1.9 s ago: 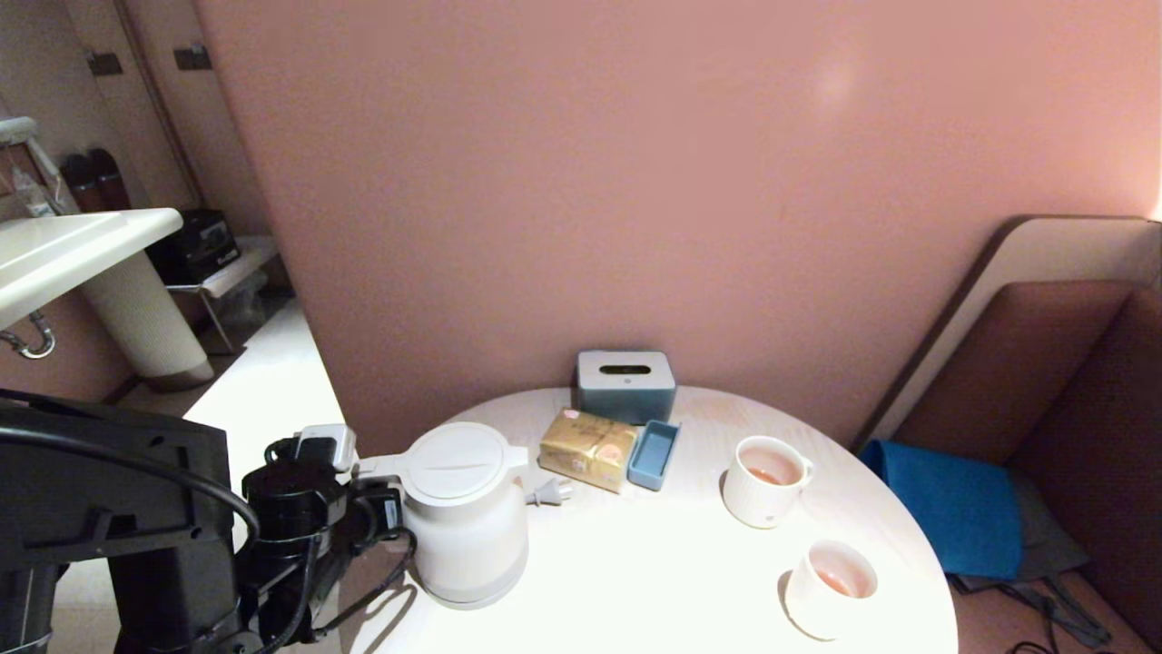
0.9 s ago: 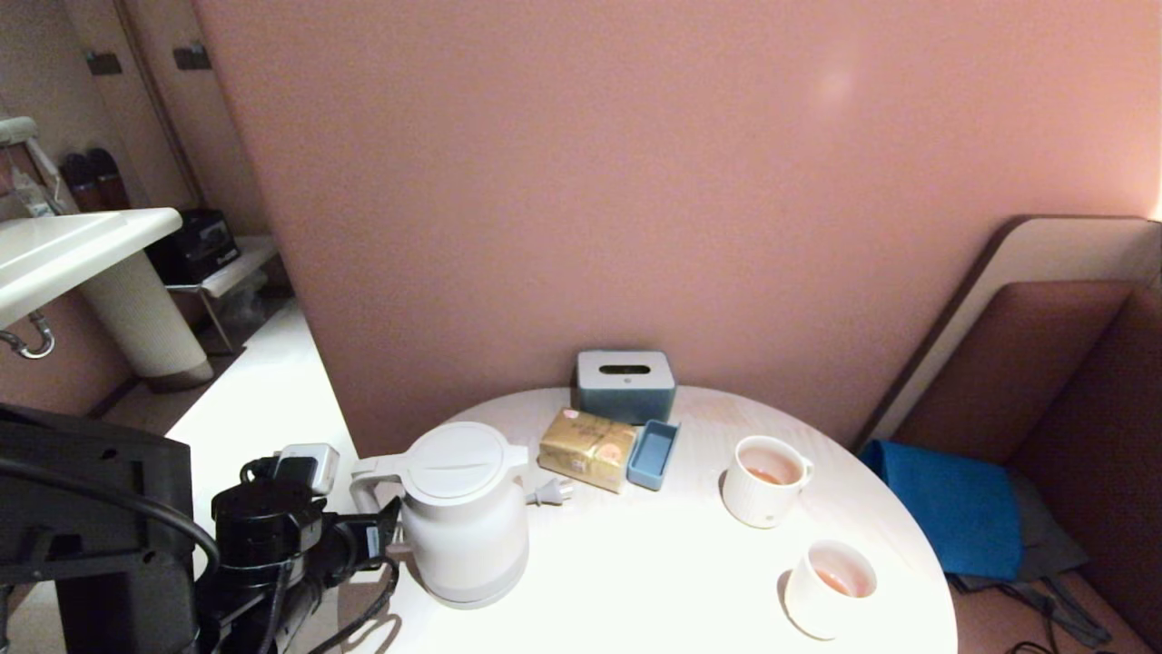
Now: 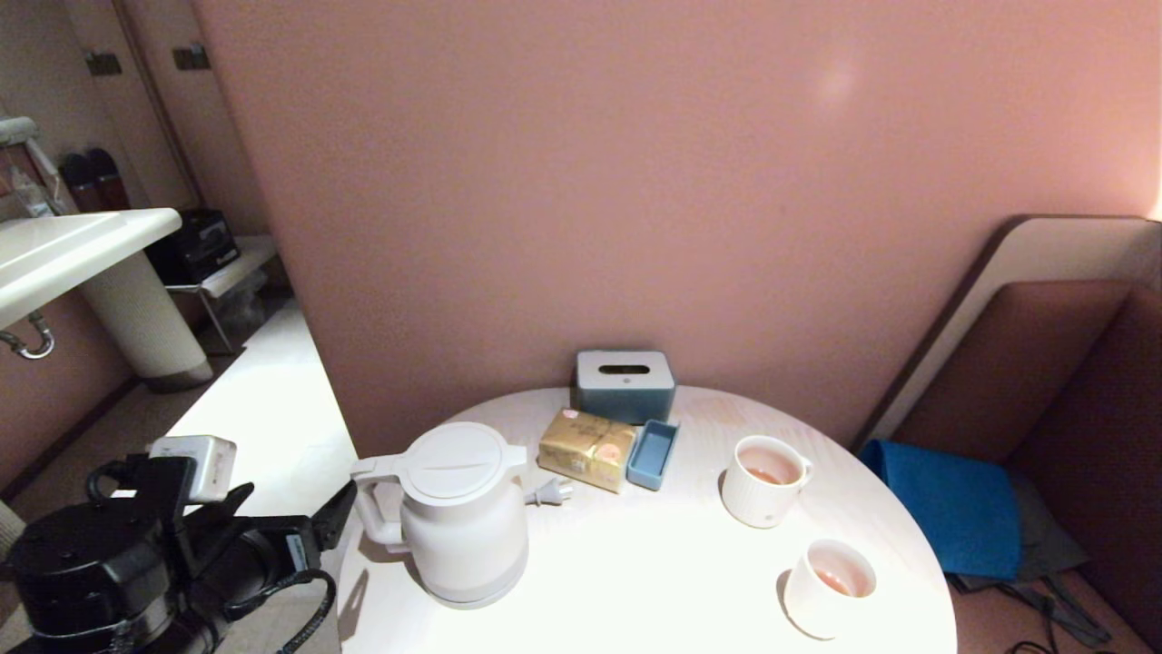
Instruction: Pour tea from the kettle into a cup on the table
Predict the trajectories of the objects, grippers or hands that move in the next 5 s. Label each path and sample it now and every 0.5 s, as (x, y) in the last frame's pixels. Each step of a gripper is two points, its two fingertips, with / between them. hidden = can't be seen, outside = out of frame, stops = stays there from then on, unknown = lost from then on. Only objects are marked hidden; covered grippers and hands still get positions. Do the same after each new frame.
white cup without handle: (828, 589) (828, 589) (828, 588) (828, 587) (828, 587) (828, 587) (828, 587) (828, 587) (828, 587) (835, 577) (857, 545)
robot's left gripper: (249, 480)/(350, 476) (33, 454)/(198, 452) outside outside outside outside outside outside stops

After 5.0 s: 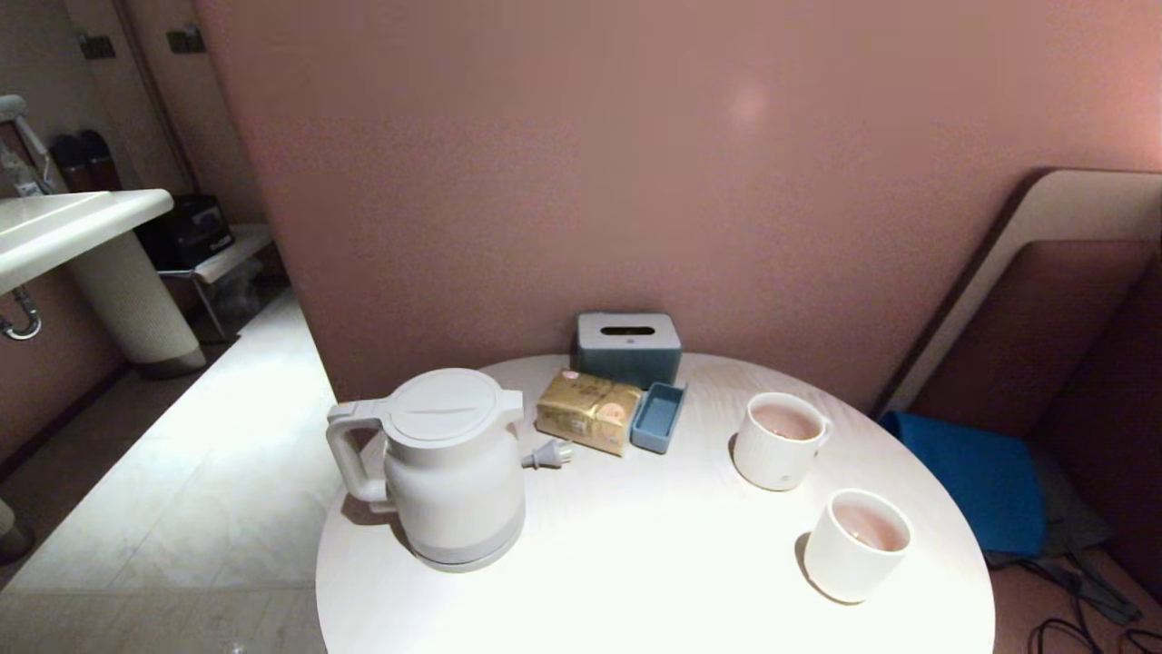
white cup without handle: (857, 545) (868, 530) (877, 518) stops
robot's right gripper: outside outside outside (1146, 573)/(1149, 572) outside (949, 587)/(951, 586) (931, 594)/(968, 578) (874, 559)/(933, 537) (844, 550)/(905, 528) (830, 529)/(893, 507) (820, 516)/(883, 495)

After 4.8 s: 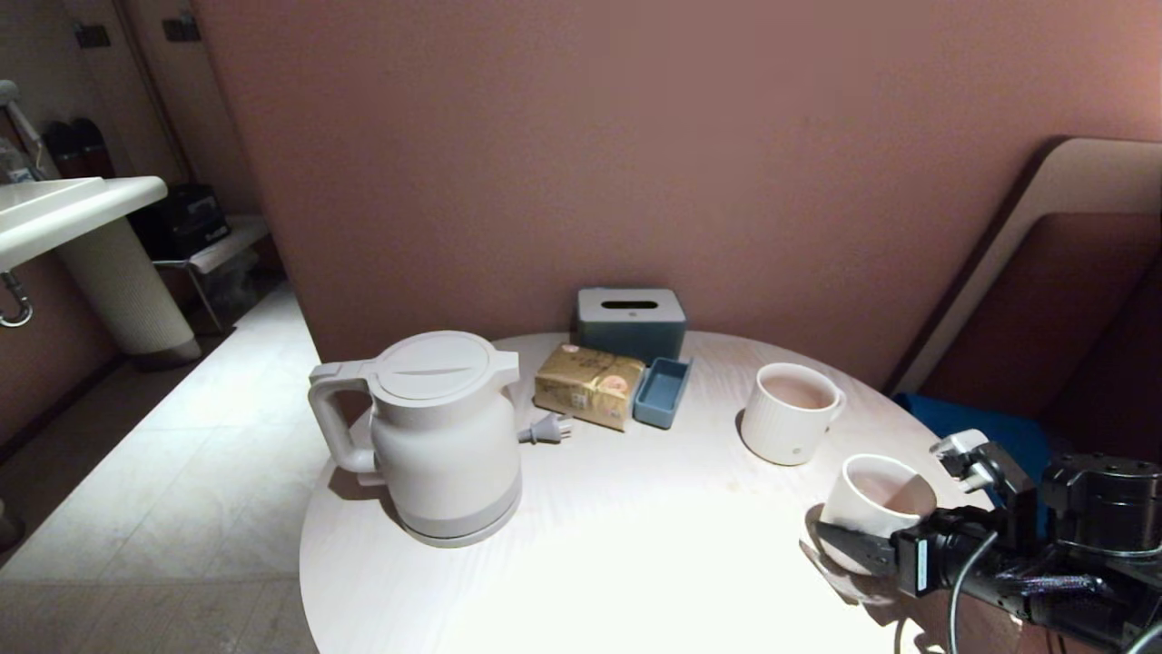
white cup without handle: (875, 514) (874, 513) (872, 511) (871, 511) (871, 511) (871, 511) (874, 508) (879, 502) (884, 499) (889, 496) (900, 469)
robot's right gripper: (823, 519)/(886, 497) (820, 520)/(883, 499) (824, 513)/(888, 494) (827, 505)/(892, 487) (827, 506)/(892, 487) (828, 503)/(892, 484) (827, 503)/(891, 484) (835, 500)/(880, 487) (836, 501)/(881, 487) (845, 495)/(892, 477) (853, 474)/(903, 459)

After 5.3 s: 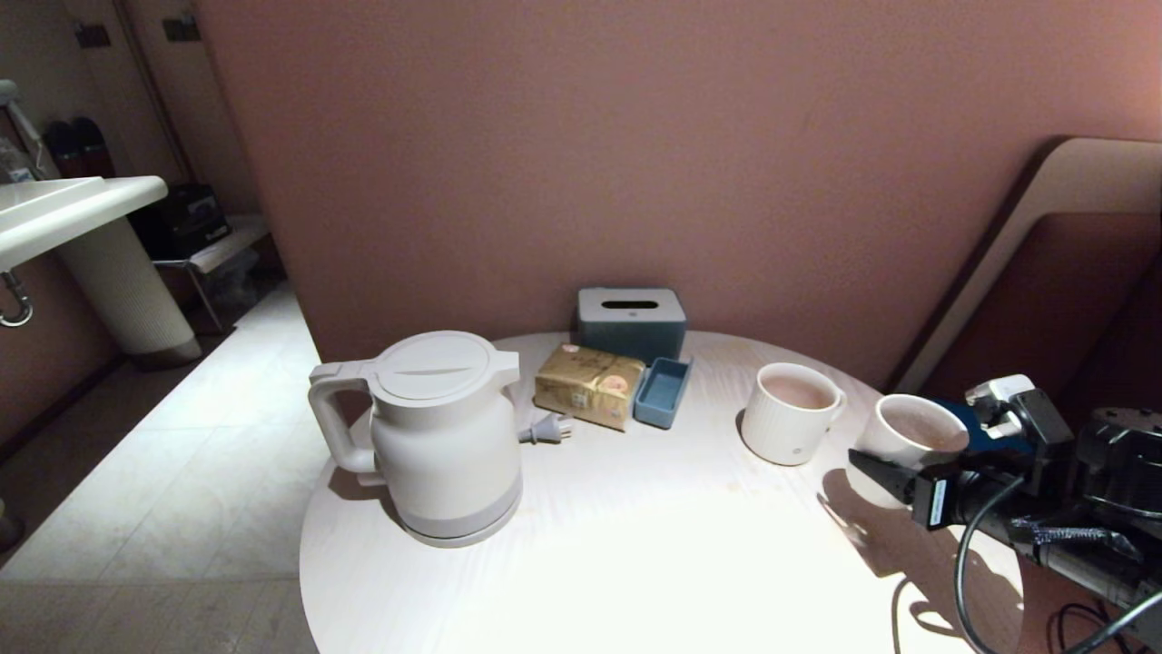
white cup without handle: (906, 451) (935, 386) (928, 340) (902, 331) (876, 322) (857, 316) (850, 316) (848, 315) (847, 311) stops
robot's right gripper: (863, 446)/(914, 434) (888, 382)/(942, 375) (887, 338)/(942, 326) (875, 334)/(926, 309) (841, 325)/(889, 297) (835, 330)/(876, 292) (834, 332)/(866, 287) (840, 335)/(862, 284) (844, 337)/(853, 284) (850, 326)/(848, 274) (848, 312)/(839, 264)

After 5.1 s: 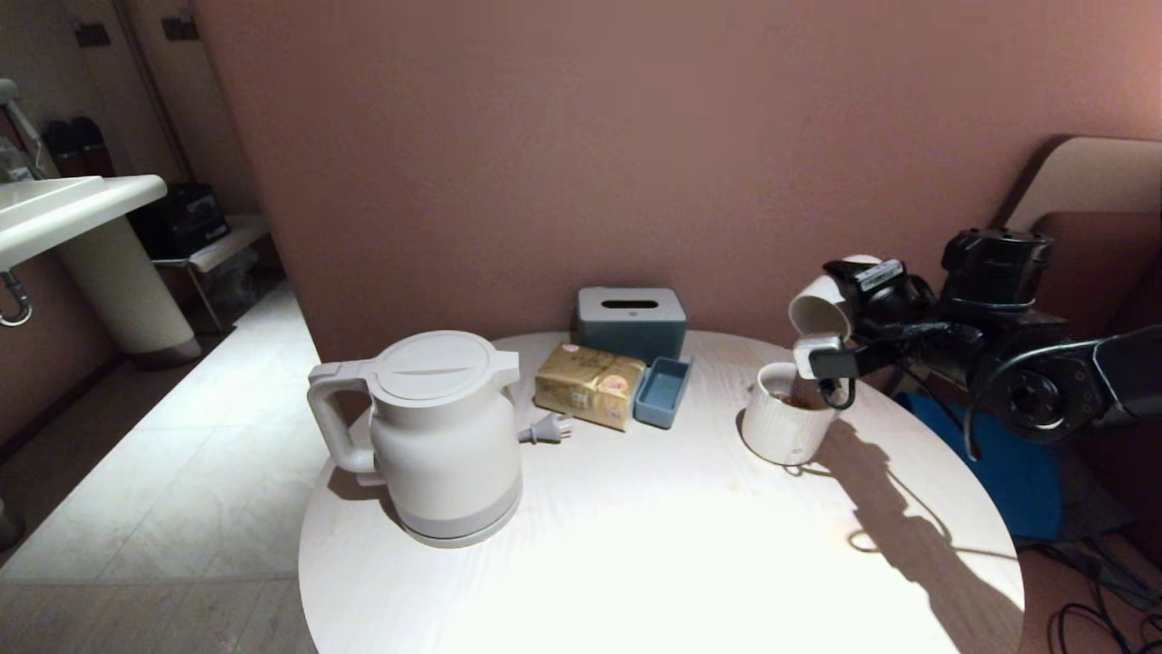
white cup without handle: (841, 303) (835, 311) (829, 323) (843, 360) (898, 431) (927, 522) (915, 553) (892, 531) (880, 522) stops
robot's right gripper: (844, 310)/(835, 262) (833, 316)/(829, 265) (822, 335)/(851, 282) (798, 343)/(846, 328) (848, 423)/(896, 412) (880, 521)/(934, 507) (868, 554)/(920, 539) (848, 526)/(899, 513) (830, 511)/(880, 500) (829, 522)/(878, 510) (831, 531)/(881, 519)

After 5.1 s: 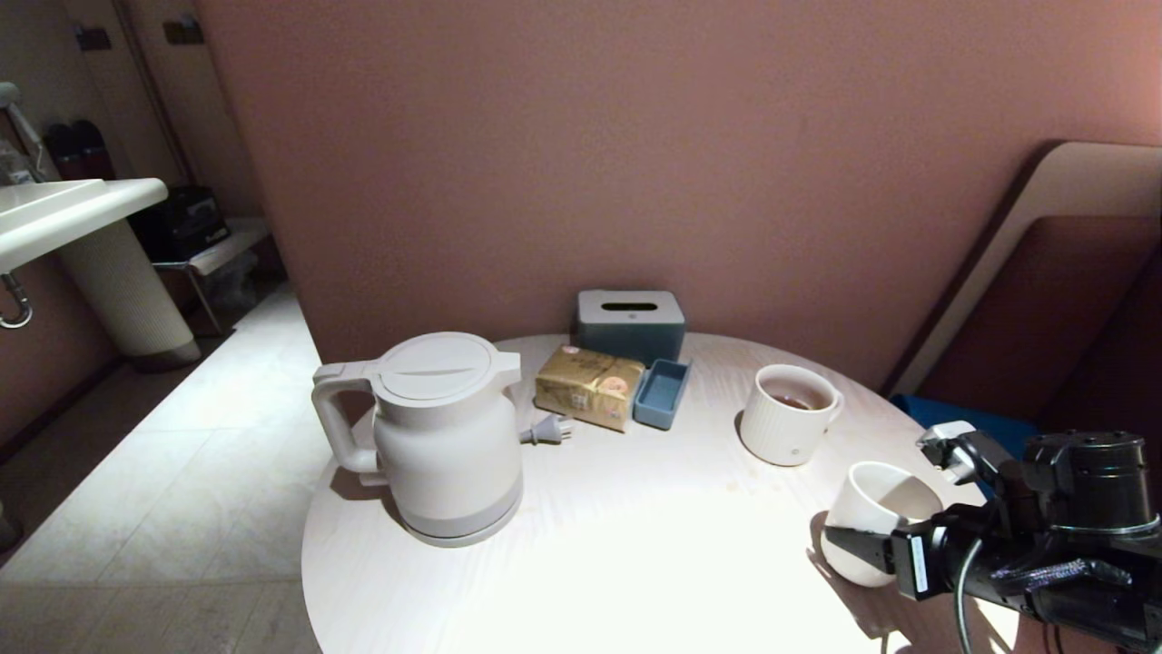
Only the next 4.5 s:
robot's right gripper: (833, 536)/(883, 523) (834, 544)/(884, 532) (833, 541)/(883, 528) (835, 533)/(886, 520) (829, 534)/(887, 519) (824, 533)/(893, 514) (850, 576)/(925, 551) outside/(1032, 627) (1097, 645)/outside outside/(1101, 505)

